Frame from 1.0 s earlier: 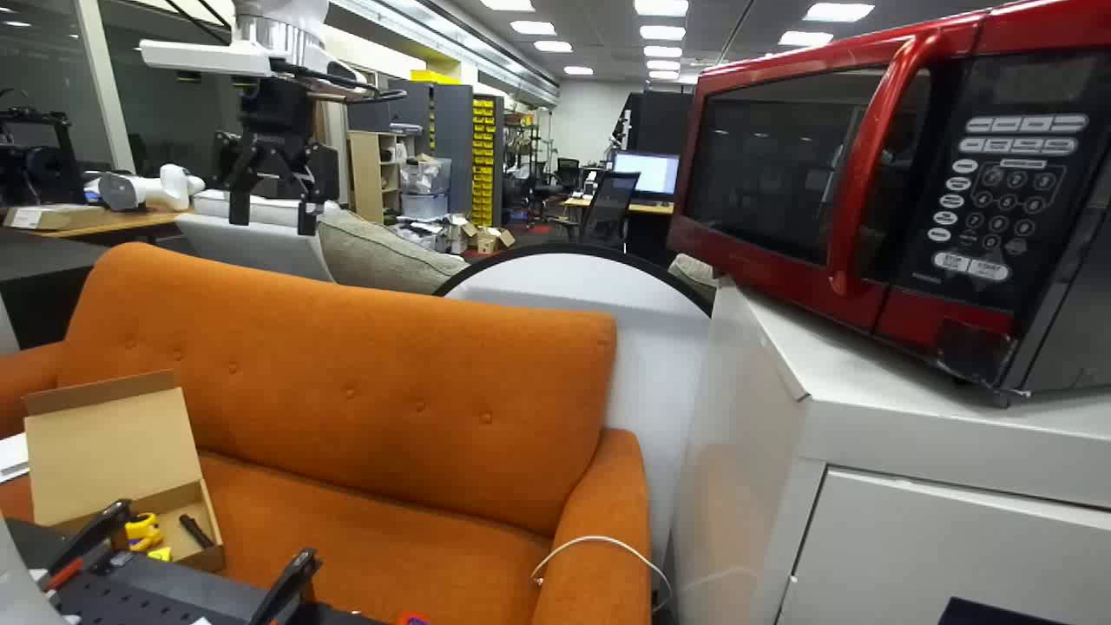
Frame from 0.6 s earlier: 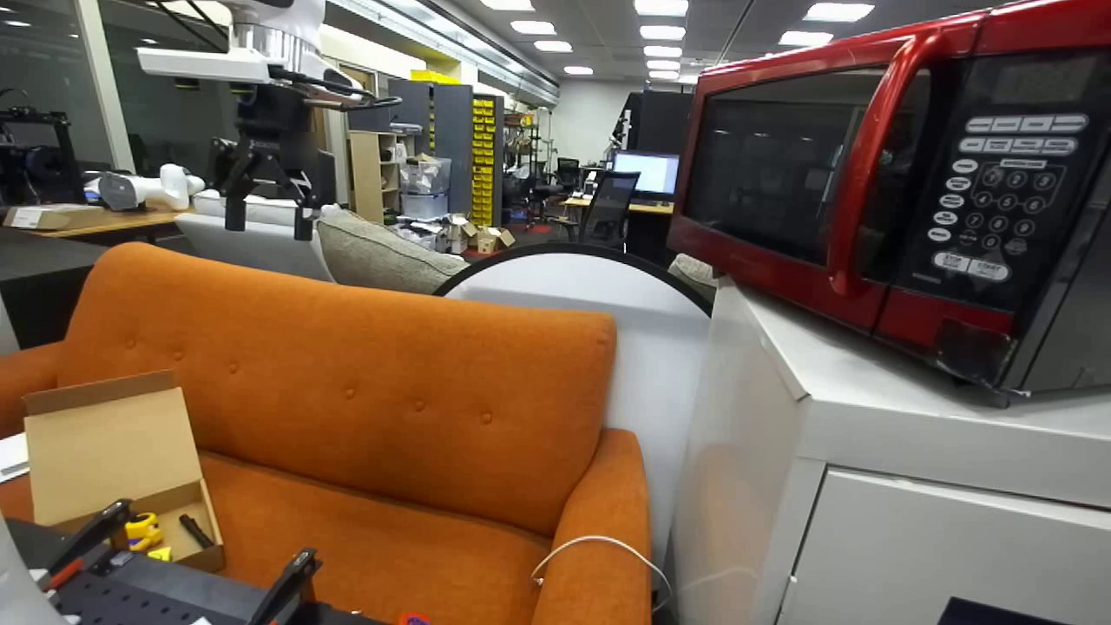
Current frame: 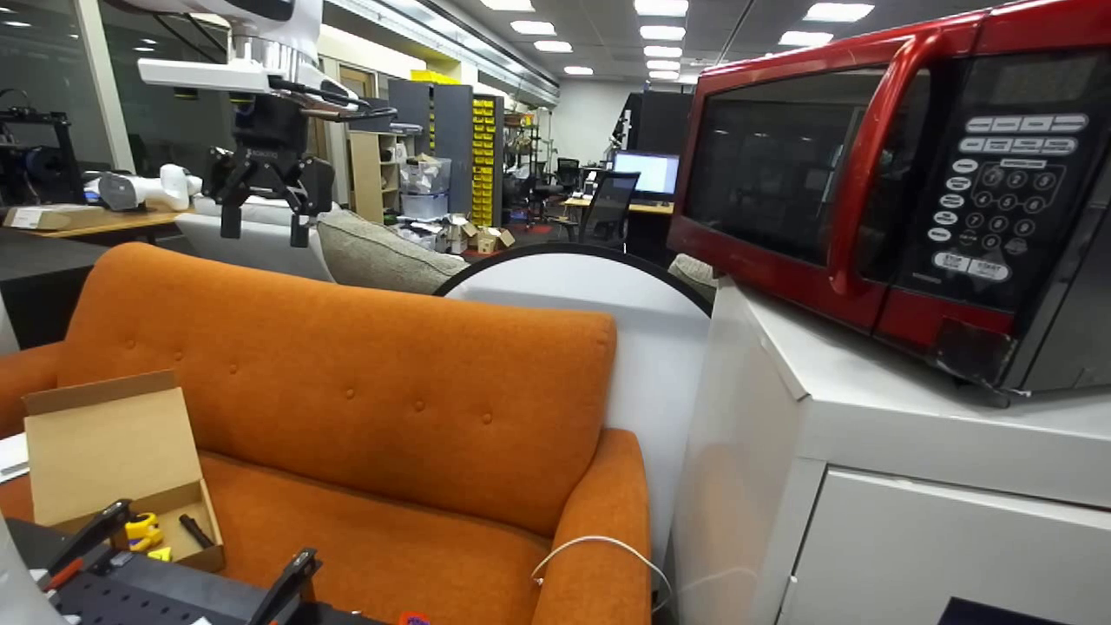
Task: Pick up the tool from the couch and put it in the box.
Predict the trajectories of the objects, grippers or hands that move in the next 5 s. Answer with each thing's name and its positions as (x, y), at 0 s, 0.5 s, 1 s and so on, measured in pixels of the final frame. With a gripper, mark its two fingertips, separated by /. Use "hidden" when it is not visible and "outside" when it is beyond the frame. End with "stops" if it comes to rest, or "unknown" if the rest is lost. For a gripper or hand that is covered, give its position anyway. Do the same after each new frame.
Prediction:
gripper: (300, 246)/(237, 238) (300, 276)/(242, 261) (327, 354)/(277, 341) (331, 351)/(282, 339) (319, 394)/(272, 374) (317, 461)/(276, 434) (319, 464)/(281, 437) (319, 496)/(284, 467) (336, 568)/(313, 532) (326, 616)/(320, 574) outside/(330, 596)

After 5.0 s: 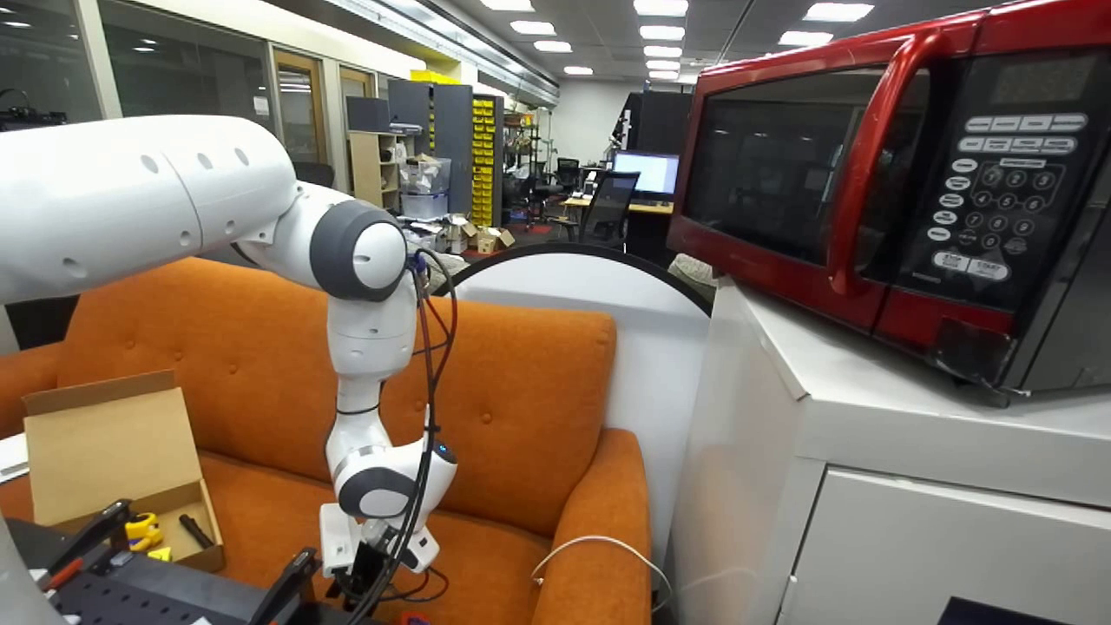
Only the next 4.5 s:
yellow and black tool: hidden hidden hidden hidden (339, 549) (263, 512) (187, 475) (135, 464) (155, 525) (166, 545)
gripper: outside/(330, 596) outside/(326, 615) outside outside (339, 556)/(336, 544) (283, 470)/(275, 460) (200, 465)/(186, 458) (146, 466)/(128, 461) (144, 463)/(108, 456) (243, 470)/(190, 458)

